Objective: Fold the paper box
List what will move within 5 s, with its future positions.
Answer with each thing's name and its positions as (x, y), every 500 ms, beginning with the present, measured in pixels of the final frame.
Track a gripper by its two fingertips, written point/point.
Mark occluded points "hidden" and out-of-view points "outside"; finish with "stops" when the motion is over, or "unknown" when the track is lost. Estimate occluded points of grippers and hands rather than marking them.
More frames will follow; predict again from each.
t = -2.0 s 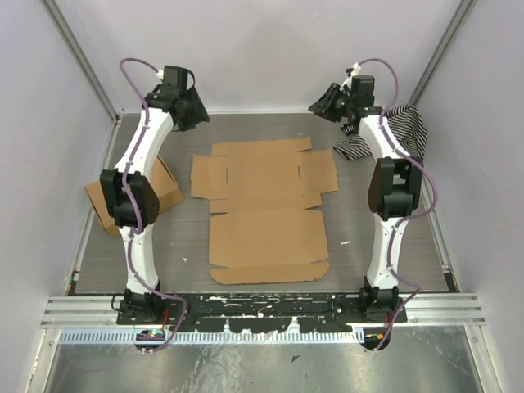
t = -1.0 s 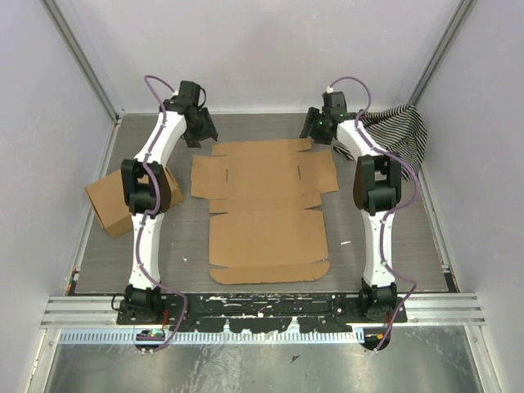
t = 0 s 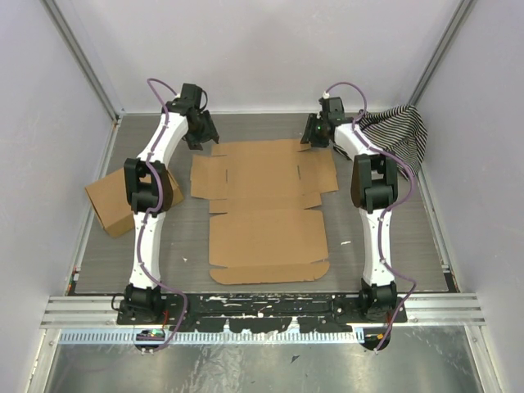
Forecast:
brown cardboard box blank: (265, 209) (265, 209) (265, 210) (266, 214) (266, 218) (268, 218) (275, 221) stops
robot's left gripper: (202, 148)/(216, 142) (203, 148)/(216, 142) (203, 155)/(218, 149) (205, 155)/(220, 149) (209, 153)/(222, 148) (212, 154)/(222, 151) (216, 155)/(225, 152) (232, 150)/(241, 145) (232, 157)/(242, 152) (205, 153)/(217, 148) (209, 164)/(222, 159)
robot's right gripper: (301, 143)/(310, 145) (299, 145)/(304, 146) (300, 145)/(300, 145) (301, 150)/(301, 150) (299, 151)/(299, 151) (298, 150)/(298, 150) (301, 151)/(301, 151) (296, 152)/(298, 152) (289, 152)/(297, 153) stops

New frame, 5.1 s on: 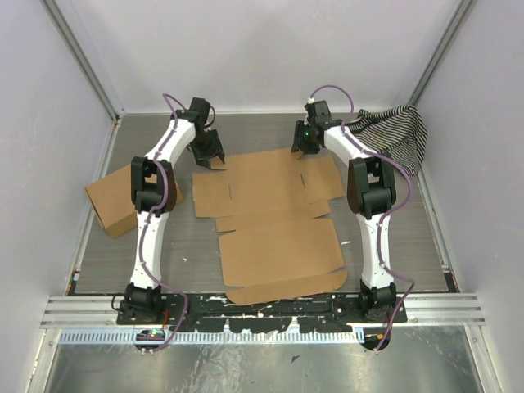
robot's left gripper: (211, 167)/(223, 162) (218, 160)/(230, 155) (229, 159)/(241, 154) (233, 161)/(244, 155) (233, 160)/(244, 155) (235, 159)/(246, 153) (239, 157)/(250, 151) (238, 157)/(247, 150) (222, 139)/(235, 130) (201, 185)/(217, 178) (200, 214)/(217, 207)
robot's right gripper: (292, 151)/(301, 153) (291, 152)/(301, 153) (290, 152)/(300, 154) (289, 151)/(298, 152) (281, 151)/(290, 151) (282, 155)/(291, 156) (282, 155)/(291, 156) (282, 154)/(291, 156) (284, 144)/(296, 149) (308, 180)/(324, 185) (308, 201)/(328, 207)

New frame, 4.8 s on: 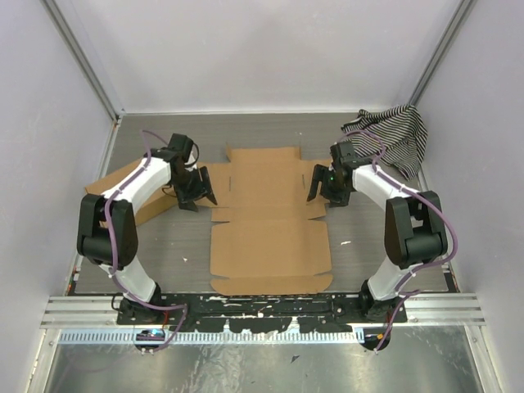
brown cardboard box blank: (269, 219) (269, 219) (269, 219) (269, 218) (269, 217) (270, 216) (270, 215) (270, 214) (270, 214) (271, 212) (268, 181)
robot's left gripper: (199, 210)/(215, 203) (202, 220)/(219, 214) (209, 223)/(225, 218) (215, 211)/(228, 206) (232, 204)/(245, 200) (242, 208)/(255, 205) (242, 190)/(256, 187) (225, 150)/(238, 146) (222, 152)/(234, 148) (227, 146)/(227, 146) (229, 113)/(229, 113)
robot's right gripper: (309, 200)/(329, 206) (308, 205)/(327, 210) (307, 205)/(324, 210) (306, 201)/(321, 206) (298, 197)/(313, 201) (284, 204)/(299, 207) (283, 191)/(299, 194) (311, 156)/(326, 160) (308, 154)/(323, 158) (308, 152)/(323, 156) (313, 124)/(328, 128)

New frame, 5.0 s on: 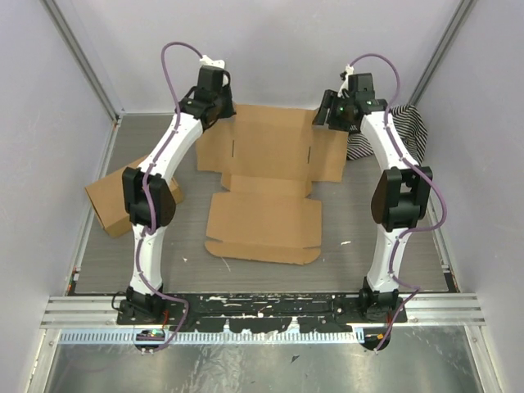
brown cardboard box blank: (268, 179) (270, 177) (273, 180) (273, 184) (269, 189) (261, 189) (260, 192) stops
robot's left gripper: (231, 110)/(231, 110) (235, 107)/(235, 107) (241, 109)/(241, 109) (239, 110)/(239, 110) (218, 100)/(238, 100) (202, 131)/(215, 130) (196, 146)/(209, 145) (209, 148)/(221, 147) (212, 141)/(214, 141) (212, 159)/(212, 159) (210, 159)/(210, 159)
robot's right gripper: (314, 123)/(328, 127) (317, 120)/(330, 123) (321, 114)/(327, 116) (324, 129)/(325, 129) (315, 129)/(316, 129) (309, 138)/(310, 138) (307, 153)/(308, 153) (304, 154)/(306, 154) (299, 147)/(300, 147) (295, 146)/(311, 144) (345, 141)/(357, 144)

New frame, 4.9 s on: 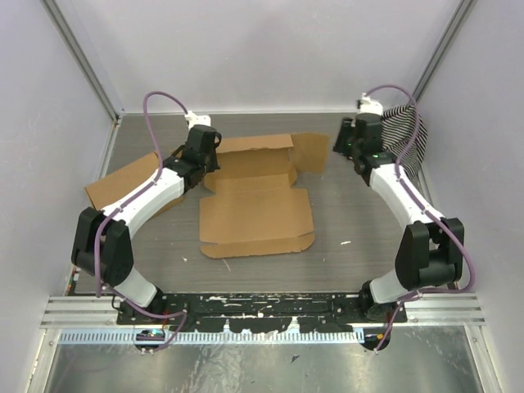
brown cardboard box blank: (256, 191) (256, 190) (255, 190) (254, 189) (253, 188) (254, 187) (253, 185) (252, 186) (254, 176) (276, 190) (284, 200)
robot's left gripper: (210, 160)/(210, 160) (213, 155)/(213, 155) (212, 155)/(212, 155) (212, 152)/(212, 152) (213, 155)/(213, 155) (213, 155)/(213, 155) (211, 155)/(211, 155) (212, 154)/(212, 154) (212, 159)/(219, 158) (174, 141)/(193, 137) (174, 169)/(187, 165)
robot's right gripper: (337, 141)/(350, 143) (320, 157)/(330, 158) (312, 161)/(320, 159) (305, 162)/(314, 159) (291, 162)/(299, 157) (284, 159)/(292, 153) (286, 151)/(287, 150) (292, 151)/(292, 151) (301, 153)/(301, 153) (329, 168)/(329, 168) (330, 172)/(330, 172)

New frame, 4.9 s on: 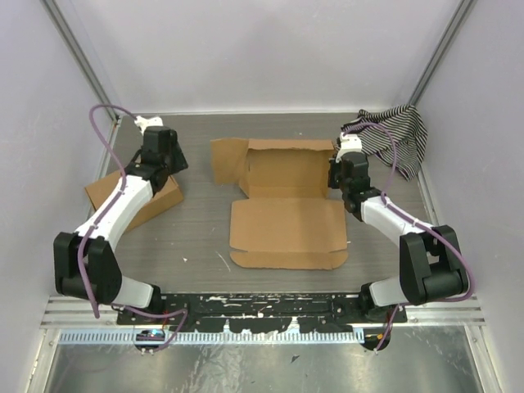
brown cardboard box blank: (284, 200) (284, 203) (284, 206) (287, 209) (285, 211) (281, 212) (273, 213) (272, 216) (273, 217) (270, 222) (266, 228)
robot's left gripper: (168, 164)/(182, 159) (183, 161)/(195, 157) (198, 172)/(208, 170) (223, 172)/(232, 173) (233, 175)/(243, 176) (234, 170)/(244, 171) (230, 167)/(230, 167) (225, 177)/(225, 177) (228, 179)/(228, 179) (223, 179)/(223, 179) (215, 186)/(216, 186)
robot's right gripper: (331, 172)/(331, 172) (329, 172)/(329, 172) (327, 173)/(327, 173) (324, 173)/(324, 173) (322, 174)/(322, 174) (319, 174)/(319, 174) (315, 177)/(315, 177) (308, 178)/(310, 178) (308, 179)/(308, 179) (303, 182)/(304, 182) (299, 184)/(309, 184)

